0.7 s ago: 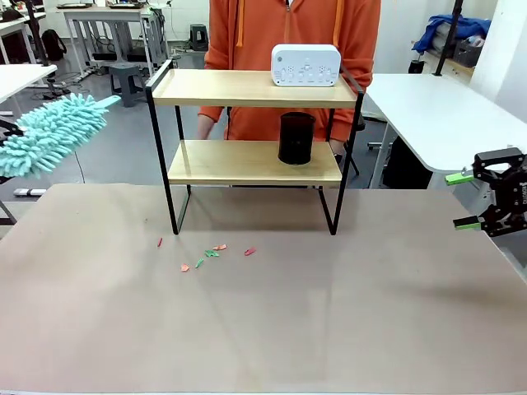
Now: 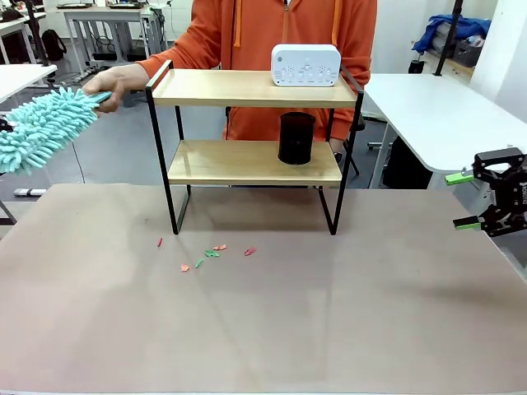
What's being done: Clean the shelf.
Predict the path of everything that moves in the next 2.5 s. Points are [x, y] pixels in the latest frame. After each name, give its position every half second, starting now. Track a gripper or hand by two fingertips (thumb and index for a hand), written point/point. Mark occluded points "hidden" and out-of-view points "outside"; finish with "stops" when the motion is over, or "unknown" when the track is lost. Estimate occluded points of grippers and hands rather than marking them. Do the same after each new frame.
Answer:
turquoise microfiber duster: [43, 130] [44, 129] [48, 128] [89, 108] [153, 72] [207, 39]
hand on the left: [84, 93]/[93, 108] [85, 92]/[95, 105] [88, 91]/[98, 104] outside outside [226, 104]/[230, 113]
robot's left gripper: [35, 131]/[37, 139] [32, 122]/[37, 147] [31, 119]/[37, 149] [51, 124]/[57, 166] [68, 154]/[80, 199] [59, 151]/[77, 197]
robot's right gripper: [454, 226]/[445, 184] [454, 226]/[445, 184] [454, 226]/[445, 184] [454, 226]/[445, 184] [454, 226]/[445, 184] [446, 212]/[451, 160]

